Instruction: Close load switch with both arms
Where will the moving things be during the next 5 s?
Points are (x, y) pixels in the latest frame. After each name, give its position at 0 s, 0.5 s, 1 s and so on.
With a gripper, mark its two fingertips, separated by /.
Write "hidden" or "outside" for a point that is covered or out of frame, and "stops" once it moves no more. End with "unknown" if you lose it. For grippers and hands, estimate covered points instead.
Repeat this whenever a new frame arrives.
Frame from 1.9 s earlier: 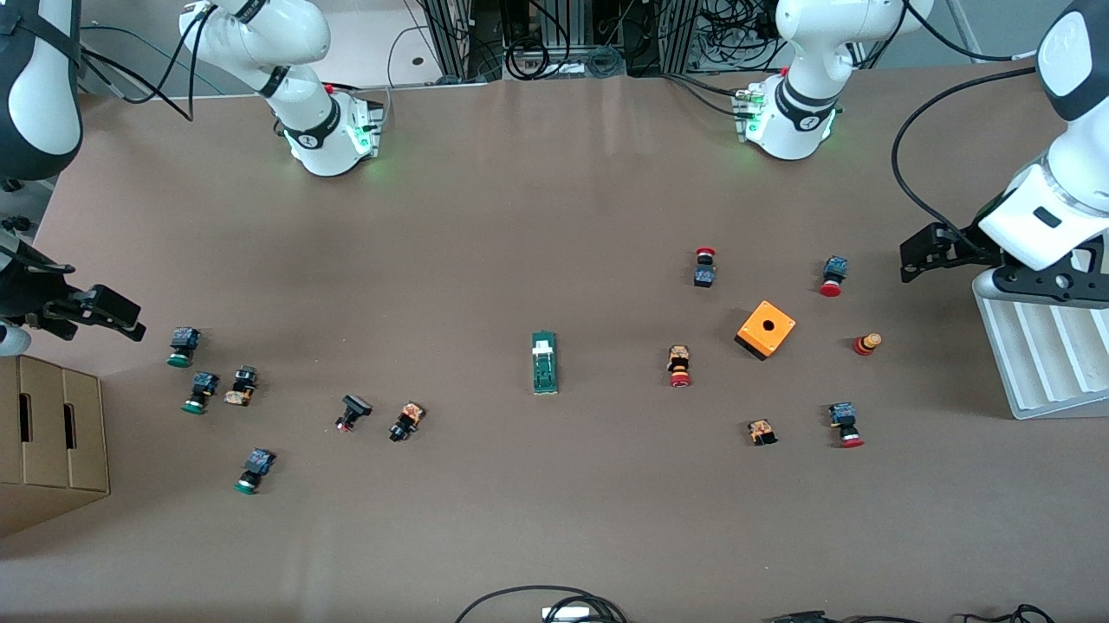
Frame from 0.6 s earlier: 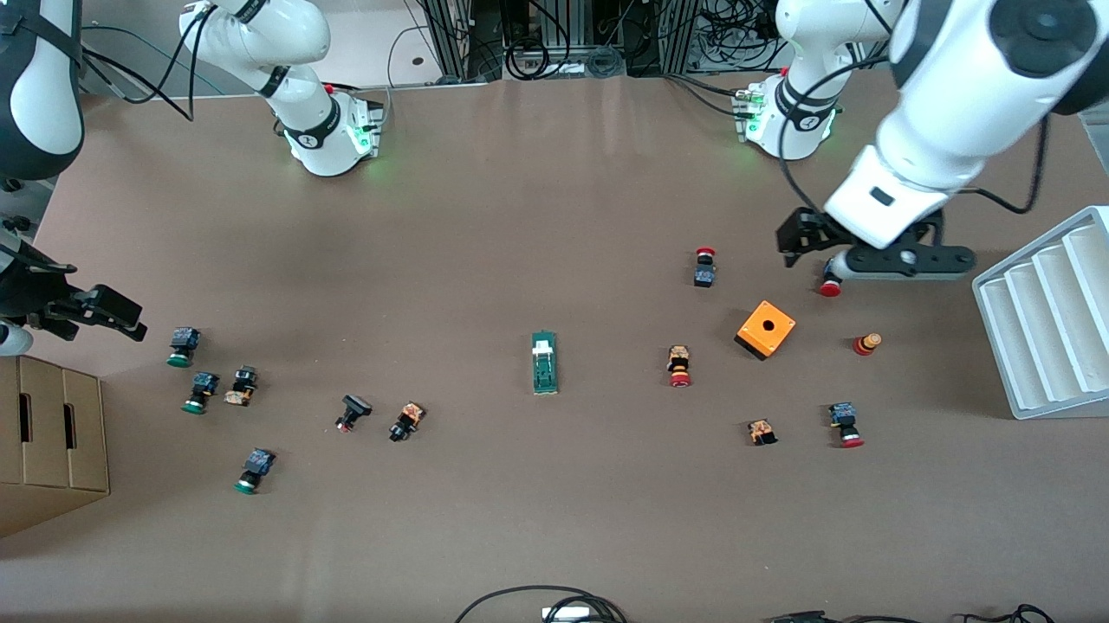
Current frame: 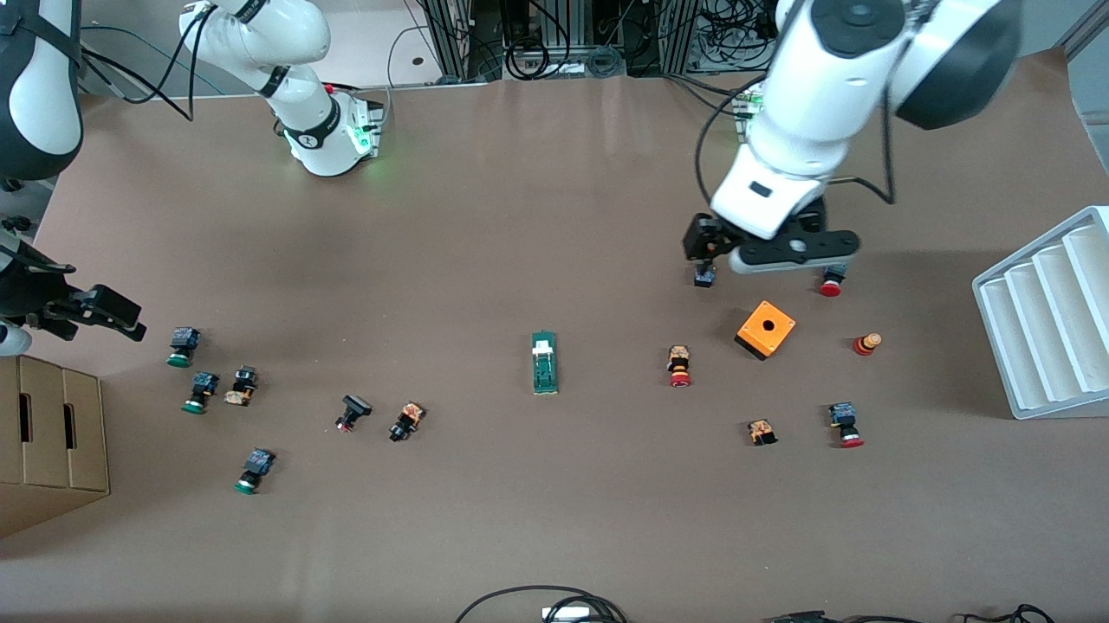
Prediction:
robot's left gripper: (704, 271)/(769, 264) (650, 291)/(711, 277) (598, 312)/(655, 294) (548, 316)/(600, 299) (516, 313)/(566, 303) (517, 314)/(564, 306) (520, 325)/(564, 317) stops
robot's right gripper: (78, 335)/(141, 335) (79, 335)/(142, 335) (80, 335)/(143, 335) (79, 335)/(142, 335) (87, 329)/(149, 328) (93, 332)/(157, 330) (92, 337)/(157, 333) (122, 346)/(184, 339) (214, 350)/(268, 359) (286, 347)/(330, 370) (373, 334)/(410, 366)

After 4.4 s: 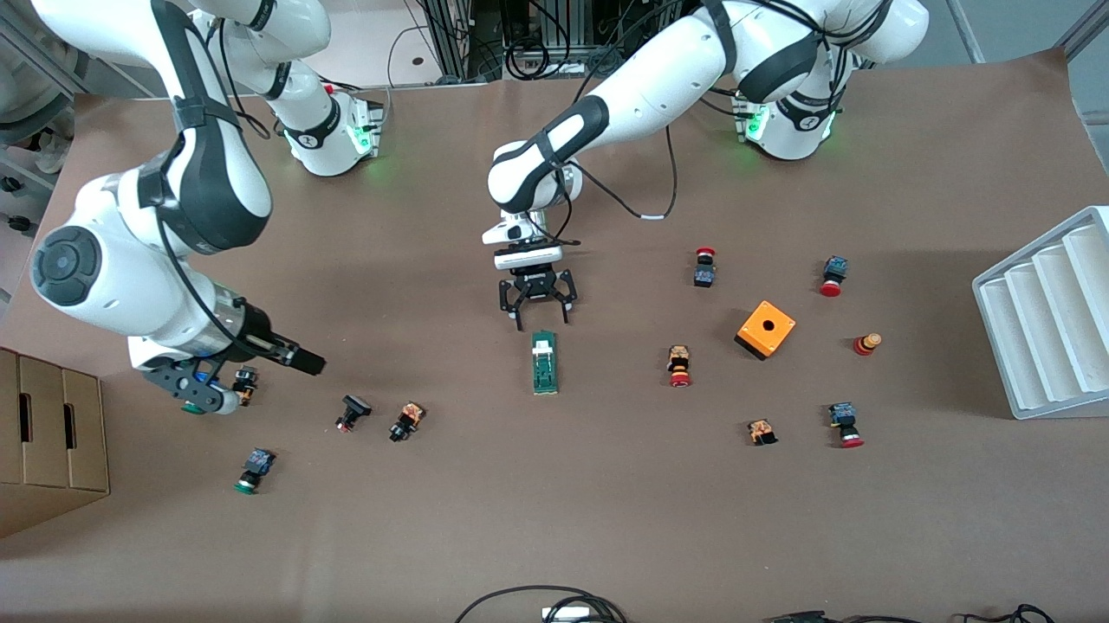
robot's right gripper: (277, 347)/(322, 368) (366, 334)/(404, 365) (424, 335)/(453, 372) (483, 328)/(503, 370) (526, 325)/(542, 364) (539, 331)/(548, 357) (543, 331)/(551, 354) stops

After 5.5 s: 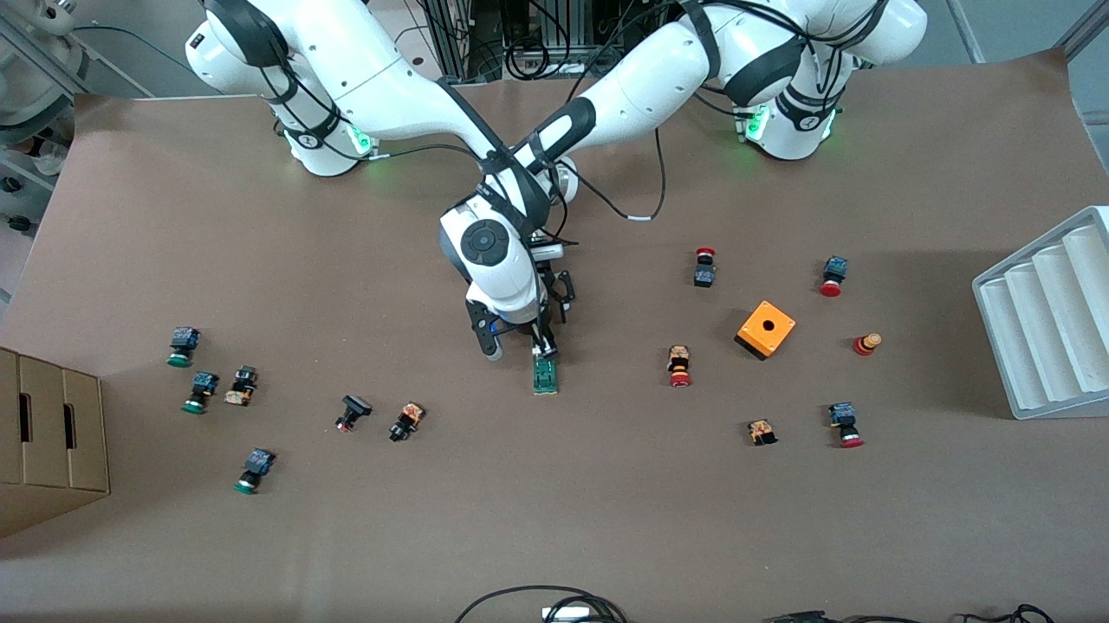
robot's right gripper: (548, 339)/(554, 353) (547, 341)/(553, 354) (547, 341)/(552, 354) (545, 342)/(550, 354) (543, 342)/(548, 354) (543, 342)/(548, 355) (542, 343)/(547, 357) (530, 360)/(534, 374) (533, 364)/(537, 377) (535, 359)/(540, 373) (540, 349)/(544, 365)

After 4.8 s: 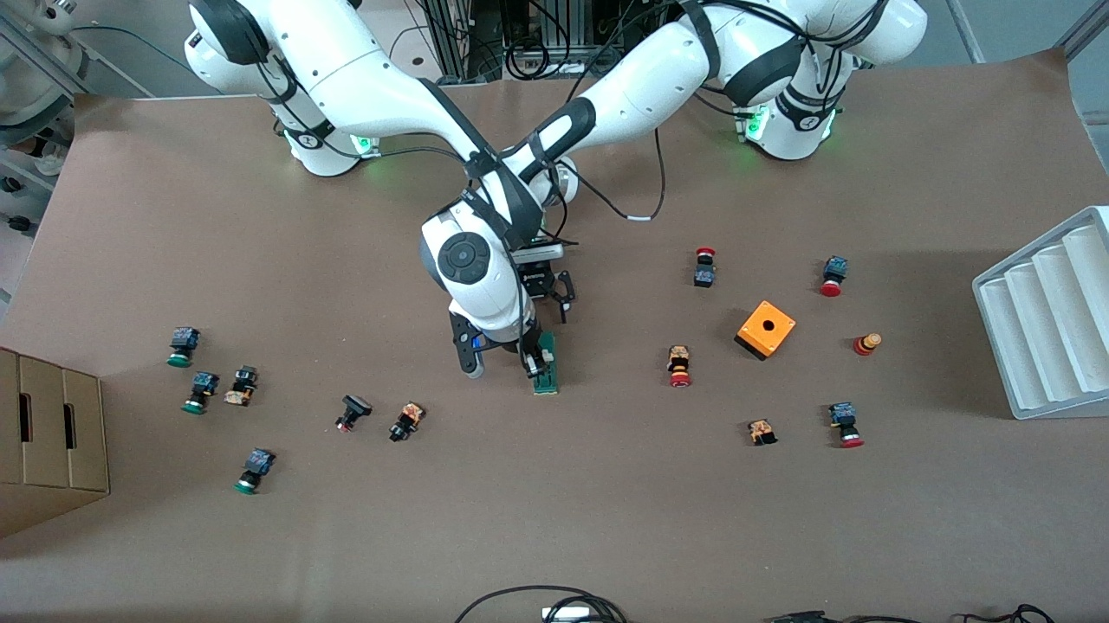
white load switch lever: (542, 356) (542, 356) (542, 356) (542, 356) (542, 356) (542, 356) (542, 361) (542, 369) (543, 376) (544, 383) (544, 387)
robot's right gripper: (539, 354)/(543, 370) (541, 346)/(546, 362) (541, 347)/(545, 360) (540, 348)/(544, 361) (539, 352)/(543, 364) (539, 353)/(542, 363) (540, 360)/(542, 368) (544, 369)/(546, 377) (543, 377)/(545, 387) (545, 381)/(547, 393) (544, 386)/(547, 398)

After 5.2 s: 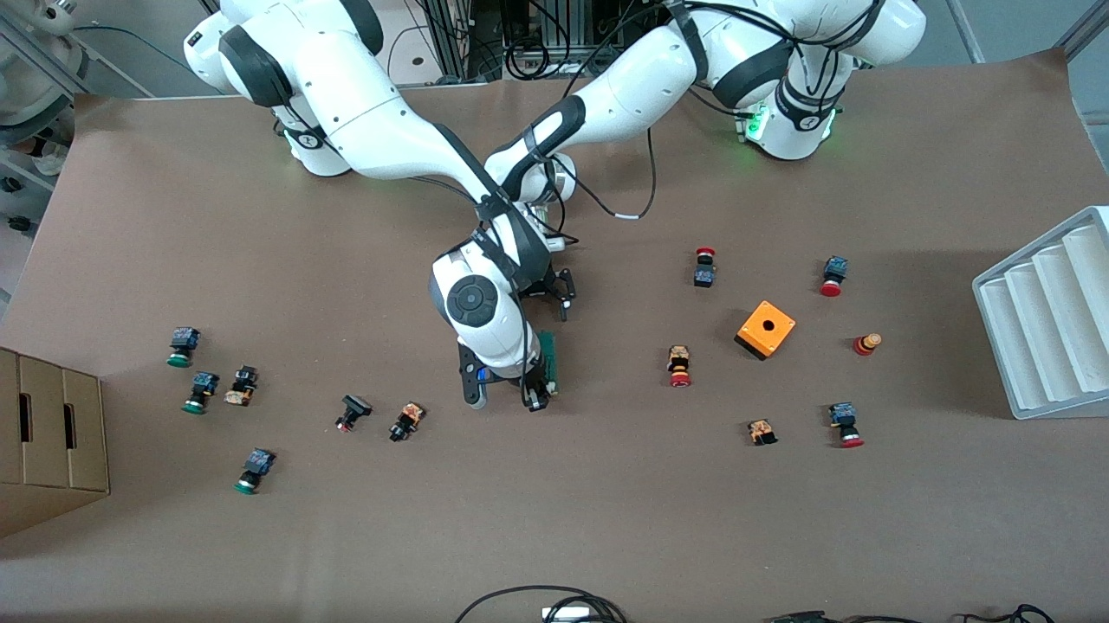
robot's left gripper: (521, 329)/(563, 323) (521, 329)/(563, 323) (521, 329)/(563, 323) (521, 329)/(563, 323) (521, 329)/(563, 323) (521, 329)/(563, 323) (524, 332)/(565, 323) (516, 330)/(558, 320) (520, 334)/(564, 320) (527, 331)/(573, 316) (540, 325)/(590, 312)
robot's right gripper: (544, 387)/(546, 399) (544, 386)/(546, 400) (510, 381)/(514, 421) (385, 345)/(402, 398) (237, 291)/(271, 329) (117, 289)/(165, 301) (61, 314)/(121, 314) (54, 314)/(115, 313) (41, 315)/(105, 313) stops

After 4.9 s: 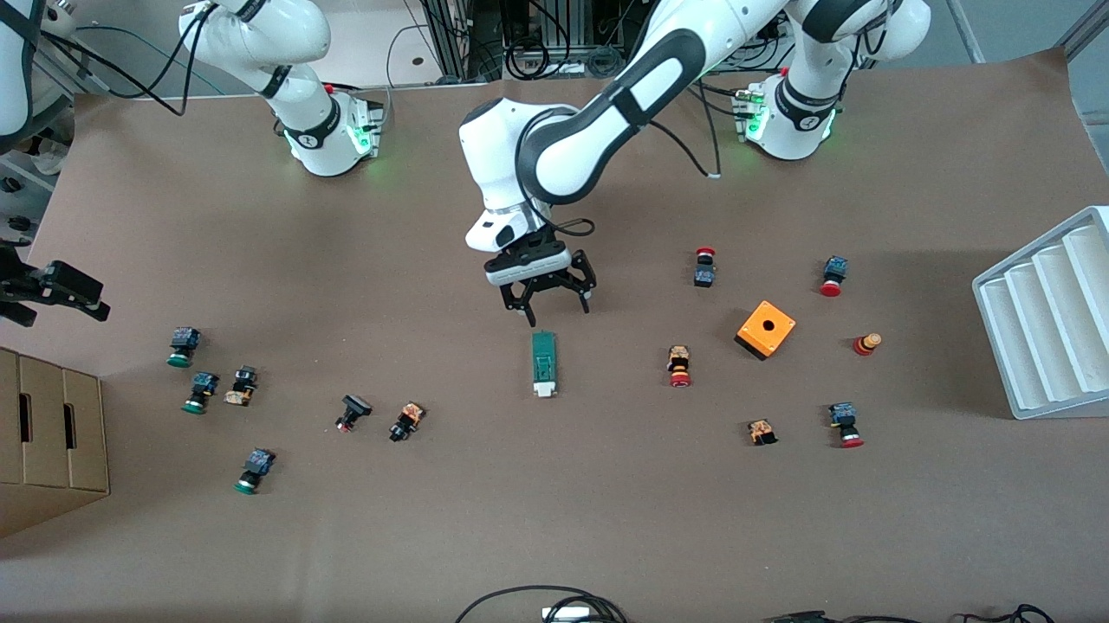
robot's left gripper: (537, 326)/(586, 313) (564, 321)/(619, 314) (598, 321)/(659, 320) (673, 317)/(740, 323) (776, 304)/(847, 318) (853, 302)/(923, 318) (858, 301)/(929, 316) (909, 283)/(983, 300) (907, 267)/(980, 284) stops

